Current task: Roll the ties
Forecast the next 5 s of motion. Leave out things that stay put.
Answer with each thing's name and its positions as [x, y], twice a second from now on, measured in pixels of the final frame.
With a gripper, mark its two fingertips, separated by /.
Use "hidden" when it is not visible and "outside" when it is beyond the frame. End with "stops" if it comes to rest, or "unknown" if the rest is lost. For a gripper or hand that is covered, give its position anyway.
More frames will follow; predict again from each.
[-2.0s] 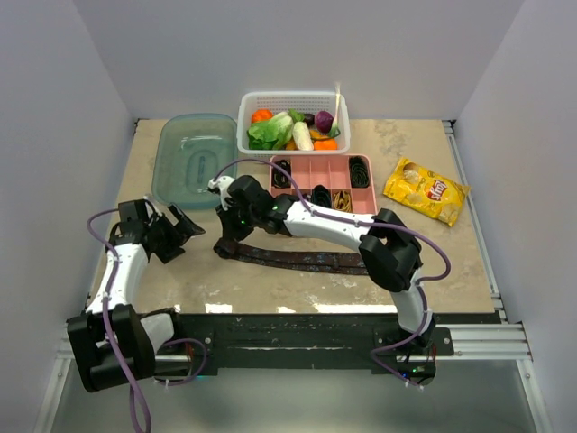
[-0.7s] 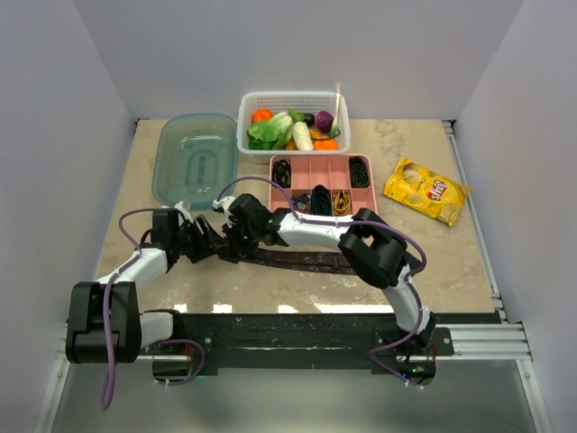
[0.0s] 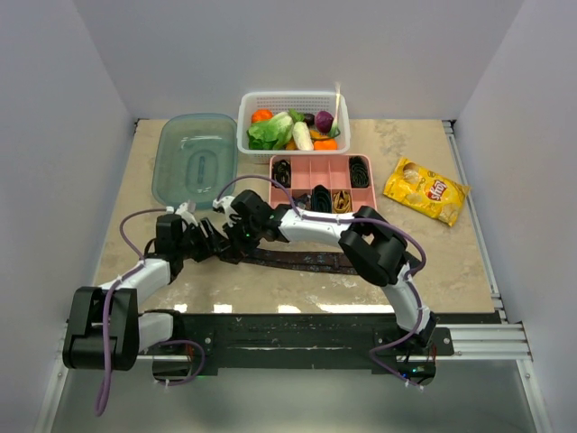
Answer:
robot's right gripper: [234, 253]/[234, 253] [233, 252]/[233, 252] [235, 250]/[235, 250] [236, 251]/[253, 230] [231, 270]/[246, 246] [230, 268]/[245, 243] [228, 267]/[239, 248] [228, 266]/[231, 261] [226, 264]/[241, 239] stops

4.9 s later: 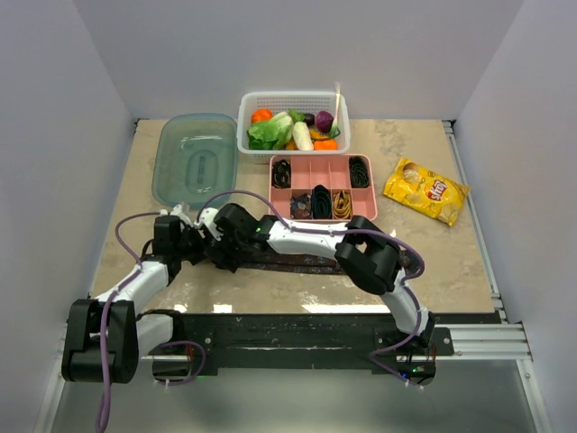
robot's left gripper: [214, 251]/[228, 243] [205, 252]/[223, 240] [197, 249]/[218, 236] [182, 247]/[200, 228] [182, 241]/[199, 223] [182, 240]/[198, 222] [185, 246]/[201, 227] [183, 245]/[200, 226] [182, 243]/[198, 224] [181, 243]/[198, 224] [190, 257]/[204, 238]
robot's right gripper: [225, 265]/[238, 241] [222, 269]/[234, 244] [225, 272]/[239, 245] [226, 271]/[240, 245] [227, 267]/[238, 247] [229, 263]/[235, 252] [225, 270]/[239, 246] [216, 269]/[229, 244] [217, 265]/[225, 248] [215, 266]/[225, 246] [208, 255]/[224, 230]

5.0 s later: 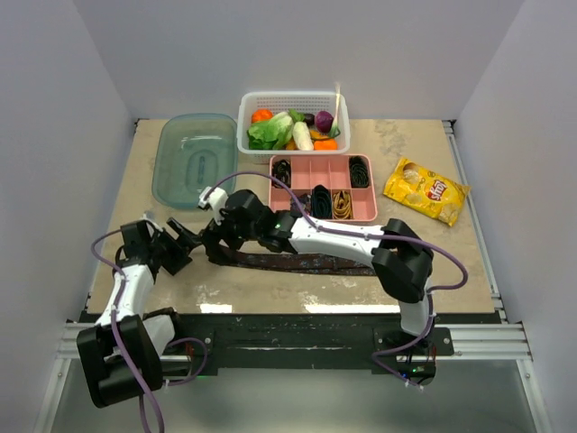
robot's left gripper: [191, 258]/[205, 240] [201, 259]/[213, 242] [207, 256]/[218, 242] [214, 257]/[223, 248] [214, 256]/[223, 248] [220, 253]/[221, 252] [218, 250]/[220, 249] [216, 246]/[218, 245] [222, 243]/[223, 242] [223, 241]/[225, 240] [223, 248]/[225, 247]
robot's right gripper: [207, 253]/[223, 229] [221, 255]/[221, 255] [225, 255]/[225, 255] [232, 257]/[232, 257] [232, 256]/[232, 256] [232, 256]/[232, 255] [234, 248]/[234, 248] [233, 245]/[233, 245] [231, 246]/[231, 246] [232, 245]/[232, 245] [241, 230]/[241, 230]

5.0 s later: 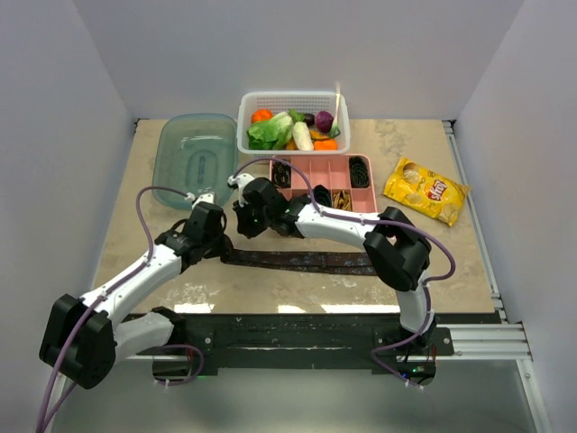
robot's left gripper: [223, 247]/[225, 247] [222, 247]/[224, 247] [224, 256]/[227, 256] [240, 264]/[242, 265] [246, 266]/[263, 268] [238, 244]/[258, 241] [213, 261]/[231, 251] [216, 262]/[231, 250] [202, 255]/[214, 240] stops
robot's right gripper: [240, 229]/[240, 229] [257, 230]/[257, 230] [278, 218]/[278, 218] [285, 222]/[285, 222] [285, 223]/[285, 223] [280, 226]/[280, 226] [244, 251]/[244, 251] [236, 260]/[254, 237] [236, 275]/[247, 246] [241, 276]/[250, 246] [238, 278]/[246, 249]

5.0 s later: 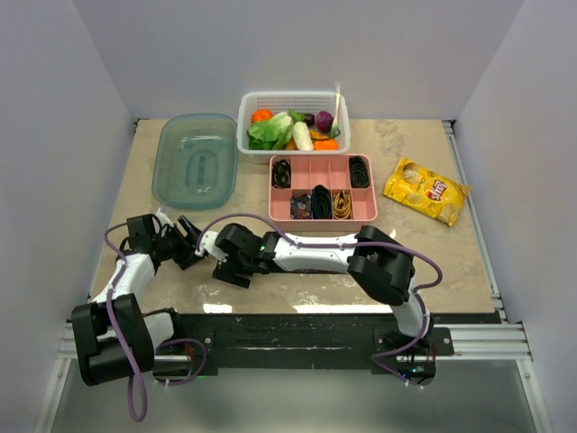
robot's left gripper: [205, 254]/[216, 240] [206, 254]/[217, 240] [206, 254]/[217, 240] [205, 251]/[217, 238] [213, 254]/[227, 244] [218, 259]/[231, 250] [223, 261]/[235, 253] [226, 258]/[237, 252] [227, 258]/[238, 252] [234, 256]/[239, 253] [231, 247]/[233, 246]
robot's right gripper: [238, 277]/[246, 249] [240, 272]/[243, 260] [239, 275]/[244, 256] [233, 252]/[246, 229] [247, 260]/[247, 260] [246, 267]/[246, 267] [248, 266]/[248, 266] [245, 255]/[245, 255] [244, 255]/[244, 255] [246, 252]/[246, 252] [246, 249]/[246, 249]

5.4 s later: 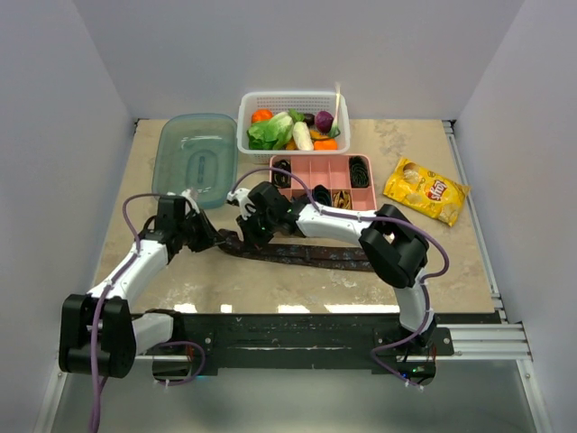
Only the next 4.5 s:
robot's left gripper: [222, 241]/[224, 240] [222, 241]/[225, 240] [223, 241]/[225, 241] [222, 248]/[224, 248] [225, 254]/[228, 254] [235, 258]/[238, 258] [244, 259]/[248, 260] [251, 256]/[272, 260] [234, 234]/[257, 230] [214, 252]/[231, 240]
robot's right gripper: [246, 246]/[246, 246] [235, 244]/[235, 244] [238, 247]/[238, 247] [257, 222]/[257, 222] [285, 222]/[285, 222] [289, 224]/[289, 224] [289, 224]/[289, 224] [288, 225]/[288, 225] [280, 228]/[280, 228] [248, 246]/[248, 246]

